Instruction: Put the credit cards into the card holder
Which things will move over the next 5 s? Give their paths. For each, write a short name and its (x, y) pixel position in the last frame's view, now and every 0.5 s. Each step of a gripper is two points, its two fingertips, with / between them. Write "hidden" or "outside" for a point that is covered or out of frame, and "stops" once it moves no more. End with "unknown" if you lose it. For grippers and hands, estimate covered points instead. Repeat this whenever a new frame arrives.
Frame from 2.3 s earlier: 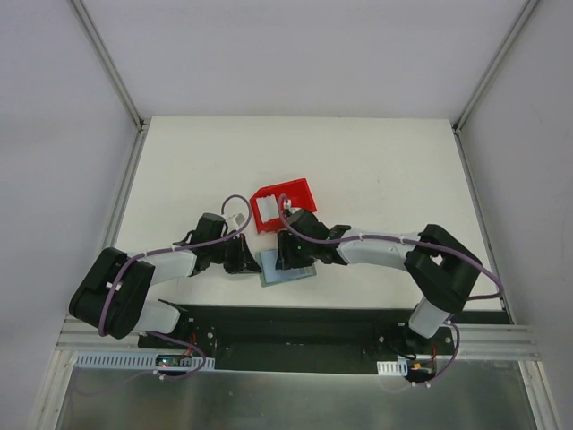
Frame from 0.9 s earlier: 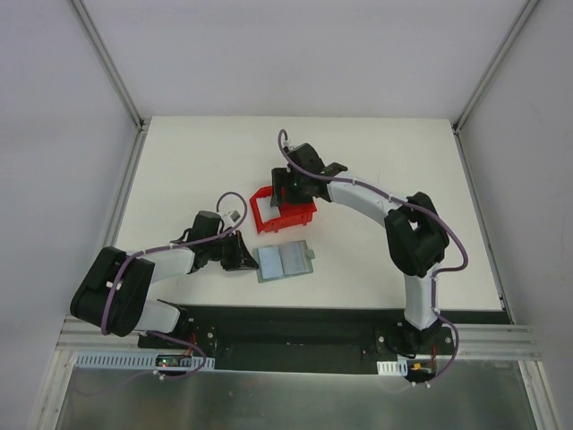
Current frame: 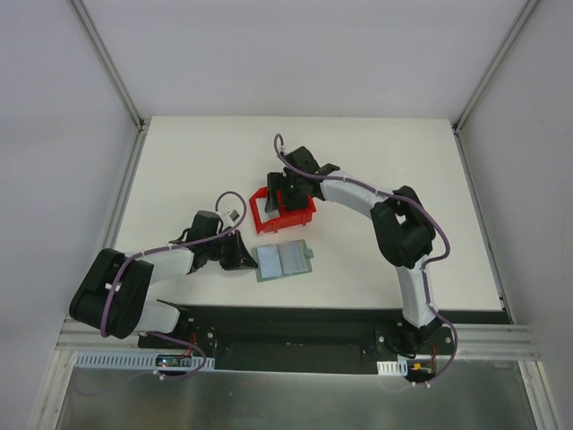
red plastic bin: (282, 208) (282, 208) (281, 208) (280, 208) (280, 208) (278, 210) (277, 210) (276, 210) (291, 208) (306, 206) (305, 207)
gold credit card: hidden hidden (272, 207) (274, 207) (277, 208) (276, 210) (274, 210) (273, 210) (291, 207) (309, 205) (308, 206)
robot's right gripper: (267, 210)/(286, 209) (265, 207)/(279, 207) (266, 203)/(276, 203) (269, 202)/(280, 203) (268, 203)/(284, 203) (260, 208)/(276, 208) (262, 208)/(272, 209) (267, 204)/(279, 204) (289, 201)/(302, 200) (303, 199)/(322, 197) (282, 207)/(303, 205)

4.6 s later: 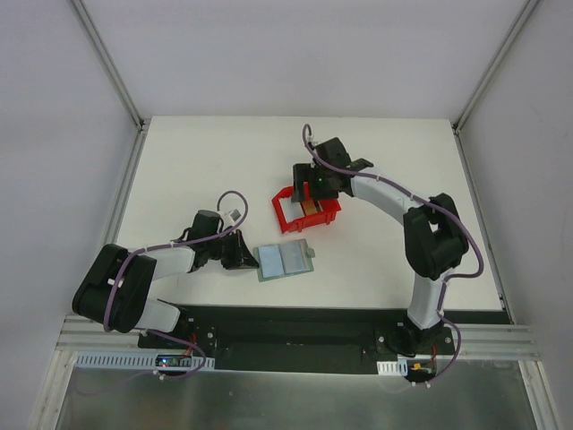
red plastic bin: (306, 206) (304, 207) (302, 208) (296, 209) (289, 210) stops
gold credit card: (309, 205) (307, 206) (306, 207) (299, 206) (292, 206) (292, 211) (301, 231) (295, 250) (289, 263) (287, 262) (284, 262)
robot's right gripper: (293, 200)/(315, 198) (282, 210)/(303, 209) (281, 210)/(299, 209) (279, 206)/(291, 205) (286, 202)/(287, 202) (296, 194)/(296, 194) (304, 216)/(304, 216) (292, 257)/(292, 257) (294, 253)/(294, 253) (290, 254)/(290, 254) (288, 255)/(288, 255)

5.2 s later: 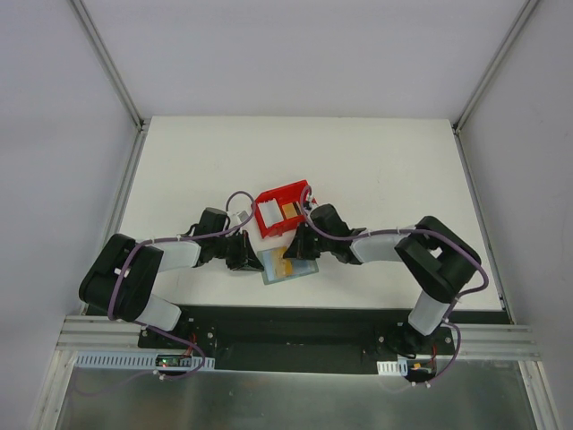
gold credit card: (283, 262) (280, 265) (278, 265) (276, 266) (275, 266) (275, 266) (273, 268) (271, 266) (270, 264) hidden hidden
robot's left gripper: (264, 267)/(264, 267) (264, 267)/(264, 267) (264, 268)/(264, 268) (264, 268)/(264, 268) (264, 268)/(264, 268) (263, 267)/(263, 267) (261, 268)/(261, 268) (260, 268)/(260, 268) (258, 267)/(258, 267) (263, 261)/(263, 261) (284, 257)/(284, 257)
robot's right gripper: (284, 256)/(284, 256) (283, 255)/(294, 255) (274, 262)/(282, 262) (282, 261)/(287, 260) (278, 269)/(278, 269) (294, 261)/(296, 260) (302, 257)/(320, 254) (310, 262)/(315, 260) (317, 261)/(317, 261) (307, 263)/(307, 263) (303, 266)/(303, 266)

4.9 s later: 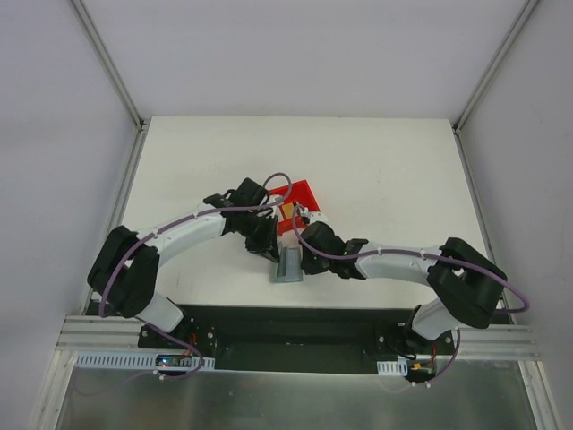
robot's left gripper: (280, 260)/(280, 260) (293, 260)/(297, 259) (283, 262)/(294, 264) (279, 254)/(290, 256) (270, 254)/(277, 256) (275, 260)/(278, 261) (278, 265)/(281, 265) (278, 265)/(289, 267) (273, 264)/(293, 268) (272, 264)/(286, 267) (271, 264)/(284, 267)
robot's right gripper: (303, 266)/(303, 266) (307, 269)/(307, 269) (305, 264)/(313, 263) (317, 259)/(328, 260) (328, 261)/(338, 263) (326, 266)/(335, 268) (309, 263)/(315, 264) (304, 265)/(310, 265) (300, 263)/(306, 263) stops

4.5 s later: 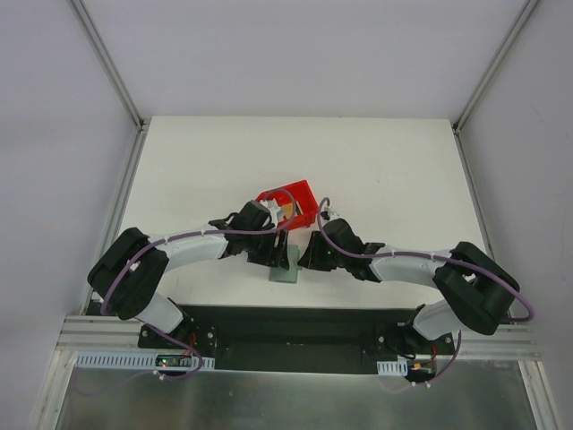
robot's right gripper: (299, 263)/(304, 263) (299, 259)/(305, 259) (300, 262)/(304, 263) (293, 261)/(297, 262) (289, 262)/(292, 262) (291, 260)/(293, 260) (290, 260)/(292, 260) (291, 262)/(293, 262) (293, 264)/(295, 264) (290, 263)/(293, 263) (287, 260)/(289, 260)

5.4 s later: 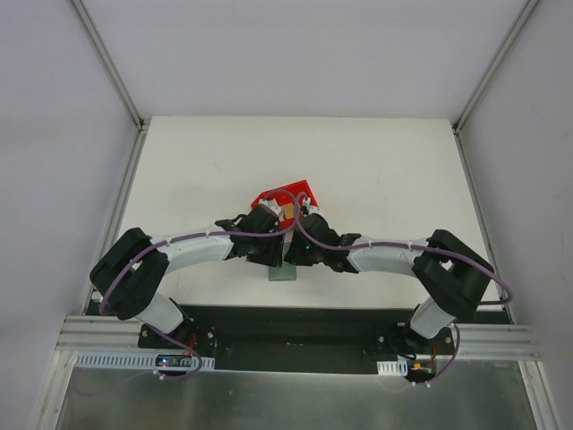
robot's left gripper: (266, 262)/(278, 265) (265, 262)/(277, 265) (263, 263)/(277, 264) (264, 263)/(277, 263) (264, 263)/(277, 263) (263, 263)/(278, 262) (247, 261)/(269, 259) (236, 260)/(259, 256) (233, 262)/(257, 259) (250, 261)/(273, 260) (257, 256)/(280, 255)

